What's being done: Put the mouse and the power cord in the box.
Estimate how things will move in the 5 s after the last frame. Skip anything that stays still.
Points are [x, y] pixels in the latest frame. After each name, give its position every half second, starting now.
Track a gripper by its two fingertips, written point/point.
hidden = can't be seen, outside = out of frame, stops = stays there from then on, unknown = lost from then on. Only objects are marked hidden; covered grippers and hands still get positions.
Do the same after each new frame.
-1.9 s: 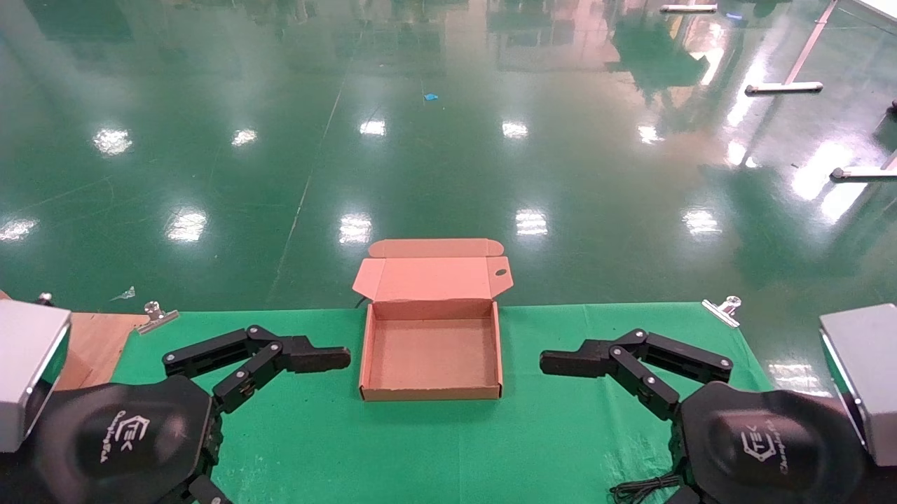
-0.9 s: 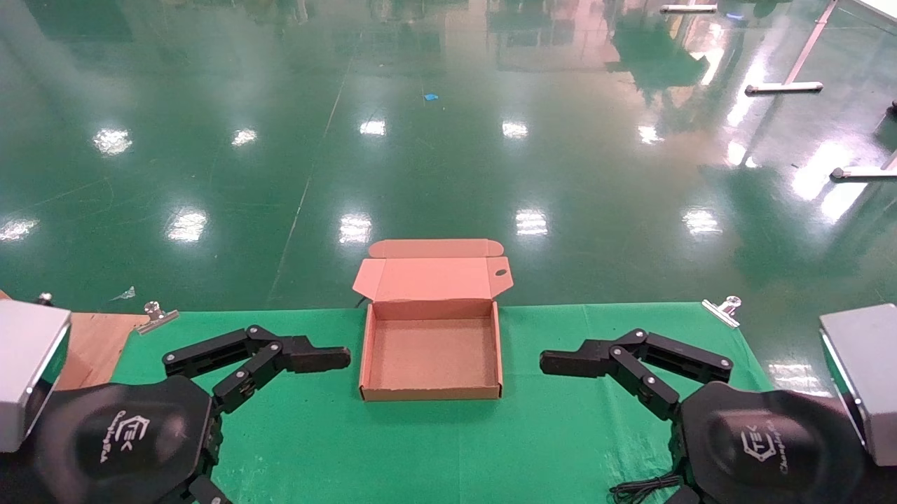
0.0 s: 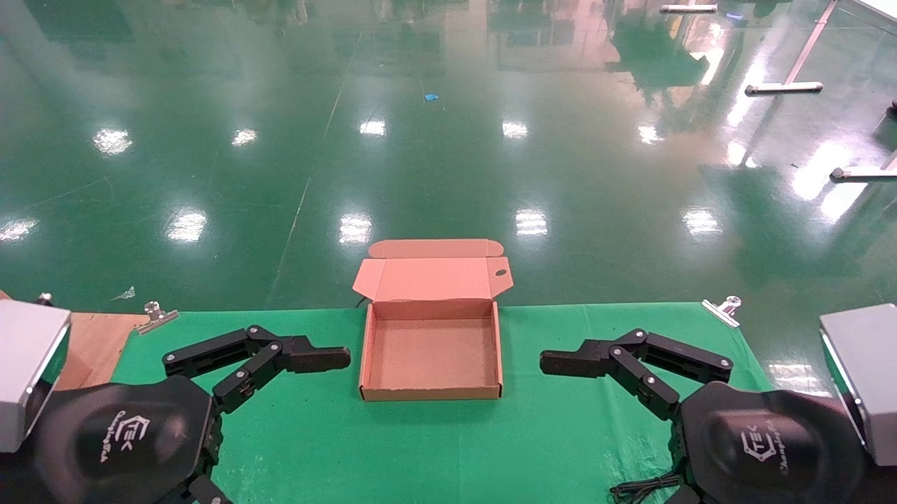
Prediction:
black wired mouse: [659, 498] [659, 498] [659, 498] [659, 498] [659, 498] [659, 498] [659, 498] [659, 498] [662, 497] [688, 452] [586, 352]
black bundled power cord: hidden hidden hidden hidden hidden hidden hidden hidden hidden [236, 457] [288, 321]
robot's left gripper: [340, 493]/[342, 366] [345, 493]/[344, 390] outside/[302, 442] outside/[247, 465] outside/[243, 478] outside/[237, 481] outside/[238, 488] outside/[236, 500] outside/[235, 503] [247, 445]/[252, 431] [307, 313]/[310, 300]
robot's right gripper: outside/[556, 402] outside/[548, 440] outside/[606, 482] outside/[646, 453] outside/[644, 454] outside/[645, 457] outside/[651, 464] outside/[656, 481] [668, 503]/[663, 494] [645, 427]/[642, 422] [566, 311]/[564, 306]

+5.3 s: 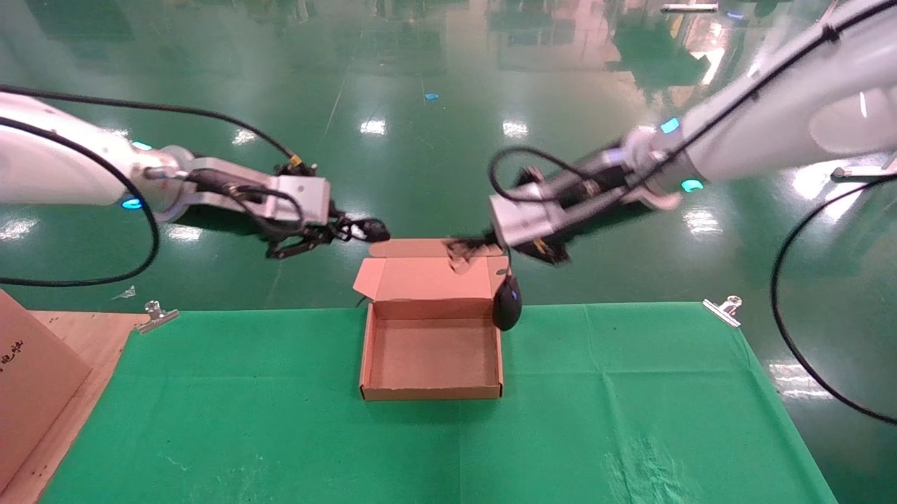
black wired mouse: [502, 294] [467, 232] [475, 349] [478, 342] [482, 336] [450, 329] [411, 322] [446, 336] stops
black bundled power cord: [328, 235] [350, 248] [429, 266] [449, 308] [470, 350] [474, 361] stops
robot's left gripper: [334, 251]/[336, 238] [361, 252]/[364, 240] [424, 270]/[425, 259] [447, 308]/[449, 296] [448, 311]/[451, 291] [407, 304]/[404, 263] [329, 291]/[319, 236] [318, 287]/[306, 230] [329, 293]/[315, 234] [355, 310]/[336, 247] [368, 340]/[347, 266]
robot's right gripper: [508, 259]/[506, 254] [483, 227]/[481, 222] [486, 268]/[484, 263] [490, 291]/[488, 286] [486, 305]/[484, 300] [457, 307]/[455, 302] [429, 297]/[428, 293] [436, 335]/[434, 329] [432, 352]/[428, 333] [422, 397]/[425, 350] [436, 420]/[450, 350]

